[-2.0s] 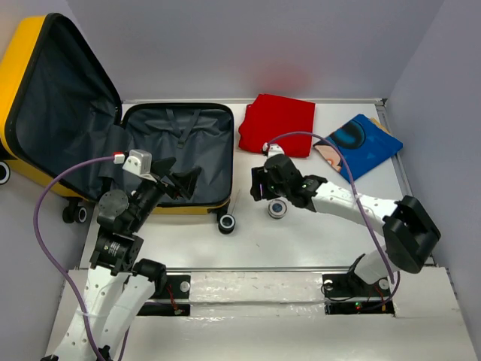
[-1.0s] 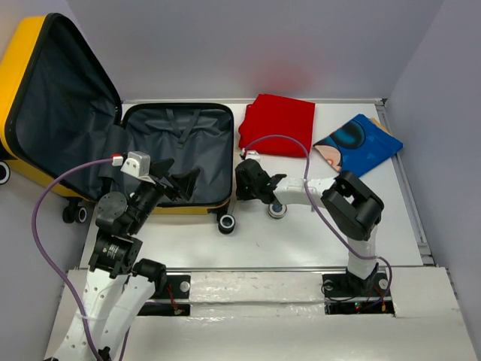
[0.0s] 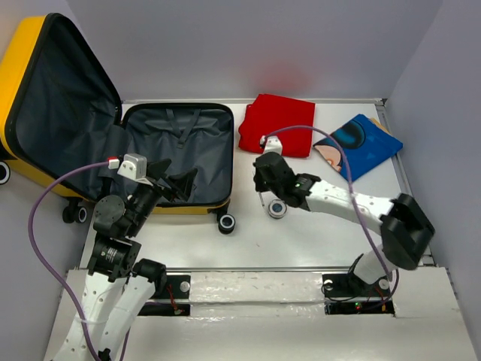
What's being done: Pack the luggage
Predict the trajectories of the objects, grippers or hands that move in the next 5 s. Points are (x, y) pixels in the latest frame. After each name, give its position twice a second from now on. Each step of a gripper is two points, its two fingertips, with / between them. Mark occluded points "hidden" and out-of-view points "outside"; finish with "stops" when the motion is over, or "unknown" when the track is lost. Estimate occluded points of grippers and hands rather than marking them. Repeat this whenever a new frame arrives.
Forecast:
small round tin: (277, 208) (277, 208) (277, 208) hidden hidden hidden (205, 180) stops
thin white stick: (259, 193) (205, 175) (189, 178) (190, 182) (188, 181) (186, 180) (183, 172) (176, 170) (178, 170) stops
slim gray pen: hidden (313, 196) (313, 196) hidden hidden hidden (313, 196) (302, 188) (260, 159) hidden hidden
robot's left gripper: (171, 158)/(196, 167) (170, 159)/(195, 166) (169, 159)/(194, 166) (169, 159)/(194, 166) (169, 159)/(194, 166) (168, 160)/(194, 166) (169, 160)/(194, 167) (170, 160)/(195, 167) (170, 160)/(195, 167) (159, 161)/(185, 163) (158, 162)/(184, 164)
robot's right gripper: (257, 178)/(257, 178) (216, 149)/(232, 146) (273, 209)/(296, 204) (272, 209)/(285, 207) (220, 150)/(236, 144) (197, 171)/(213, 161) (249, 151)/(255, 149) (310, 188)/(321, 191) (308, 188)/(308, 188) (206, 137)/(222, 135) (337, 153)/(346, 161)

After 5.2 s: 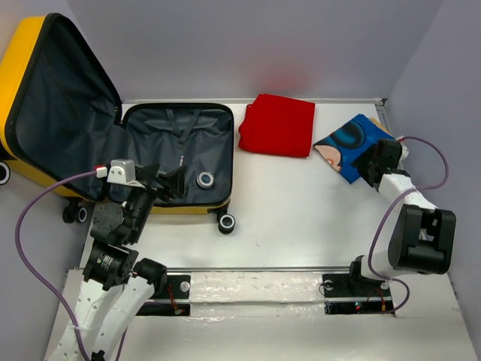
folded blue printed cloth: (358, 147) (357, 148) (344, 167) (327, 191) (327, 191) (327, 191) (327, 191) (330, 193) (328, 193) (285, 174) (232, 152)
robot's left gripper: (159, 162)/(185, 164) (163, 163)/(188, 166) (175, 164)/(199, 170) (224, 178)/(243, 187) (270, 186)/(293, 194) (272, 183)/(293, 189) (281, 179)/(296, 183) (292, 185)/(293, 186) (292, 187)/(292, 187) (292, 178)/(292, 178) (243, 139)/(243, 139)
robot's right gripper: (354, 164)/(365, 175) (352, 177)/(354, 179) (326, 204)/(326, 204) (308, 220)/(322, 230) (337, 173)/(350, 181) (346, 178)/(359, 186) (334, 188)/(347, 196) (363, 183)/(377, 200) (364, 193)/(364, 194) (362, 171)/(362, 171) (297, 130)/(297, 130)

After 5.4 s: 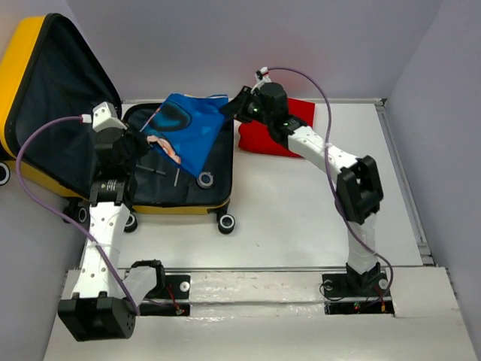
folded red cloth: (277, 126) (277, 126) (277, 126) (290, 139) (310, 161) (311, 164) (311, 164) (311, 163) (310, 161) (279, 146) (232, 124)
folded blue printed cloth: (185, 132) (181, 152) (179, 160) stops
robot's left gripper: (142, 135)/(144, 134) (131, 156)/(154, 142) (192, 152)/(215, 148) (229, 162)/(254, 163) (264, 165)/(288, 170) (262, 163)/(285, 168) (260, 165)/(282, 169) (269, 170)/(289, 172) (279, 171)/(280, 171) (277, 162)/(279, 162) (215, 123)/(217, 122)
robot's right gripper: (221, 107)/(224, 108) (244, 119)/(259, 122) (301, 147)/(317, 156) (305, 152)/(305, 152) (327, 190)/(342, 201) (340, 166)/(356, 181) (339, 164)/(351, 178) (334, 157)/(345, 169) (330, 158)/(330, 159) (327, 141)/(327, 142) (271, 101)/(271, 102)

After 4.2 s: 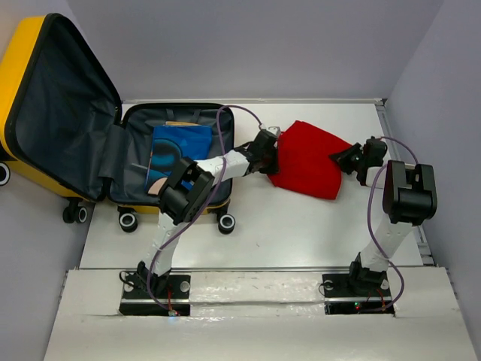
yellow Pikachu suitcase: (114, 128) (114, 128) (114, 128) (114, 128) (114, 128) (114, 128) (120, 128) (133, 129) (148, 131) (166, 142) (176, 151)
folded red cloth: (310, 160) (263, 138) (216, 117) (186, 154) (180, 166) stops
robot's left gripper: (278, 171)/(280, 171) (274, 151)/(275, 151) (177, 129)/(179, 128) (122, 175)/(142, 159) (88, 159)/(114, 139) (57, 202)/(77, 177) (49, 188)/(60, 175) (60, 165)/(60, 165) (123, 164)/(124, 163) (183, 162)/(210, 179) (186, 115)/(216, 126)
robot's right gripper: (329, 156)/(329, 157) (321, 127)/(321, 128) (238, 106)/(238, 107) (196, 141)/(211, 144) (229, 122)/(231, 122) (256, 161)/(263, 159) (252, 166)/(262, 163) (239, 166)/(249, 165) (232, 170)/(237, 171) (247, 164)/(252, 166) (257, 163)/(257, 163)

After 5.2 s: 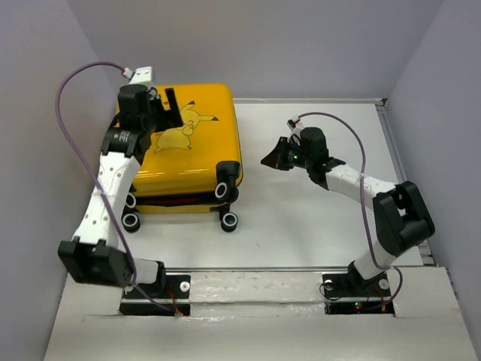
yellow Pikachu suitcase: (176, 151) (176, 151) (186, 152) (224, 155) (231, 156) (230, 156) (230, 156) (230, 156) (225, 162) (207, 156) (201, 151)
robot's left gripper: (150, 117)/(177, 113) (89, 133)/(107, 114) (115, 145)/(127, 127) (150, 170)/(163, 153) (161, 188)/(177, 173) (141, 145)/(164, 134) (165, 93)/(187, 82) (166, 90)/(184, 81) (175, 118)/(191, 107) (179, 136)/(198, 129) (156, 147)/(179, 138)
robot's right gripper: (261, 162)/(261, 162) (262, 164)/(266, 164) (260, 162)/(274, 162) (287, 141)/(299, 148) (280, 113)/(291, 121) (267, 103)/(284, 107) (275, 173)/(275, 173) (284, 198)/(284, 198) (283, 188)/(283, 188) (268, 141)/(268, 141) (254, 97)/(267, 98)

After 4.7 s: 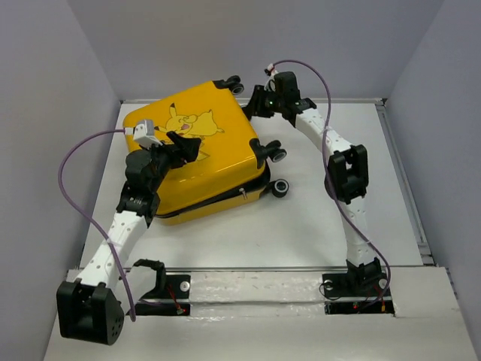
yellow Pikachu suitcase: (200, 152) (201, 150) (203, 148) (204, 147) (223, 144) (242, 141) (243, 142) (246, 145) (244, 148) (240, 148) (227, 149)
robot's left gripper: (180, 146)/(199, 140) (135, 150)/(158, 138) (122, 173)/(141, 156) (148, 165)/(168, 151) (198, 165)/(220, 157) (165, 96)/(186, 84) (178, 115)/(193, 103) (180, 156)/(193, 140) (170, 124)/(186, 110) (264, 170)/(285, 183) (243, 227)/(264, 234)
robot's right gripper: (243, 113)/(250, 114) (266, 120)/(266, 120) (262, 169)/(281, 163) (263, 177)/(279, 174) (288, 161)/(304, 163) (309, 163)/(309, 163) (311, 167)/(311, 167) (302, 167)/(302, 167) (302, 157)/(306, 158) (297, 179)/(297, 179) (280, 187)/(283, 187)

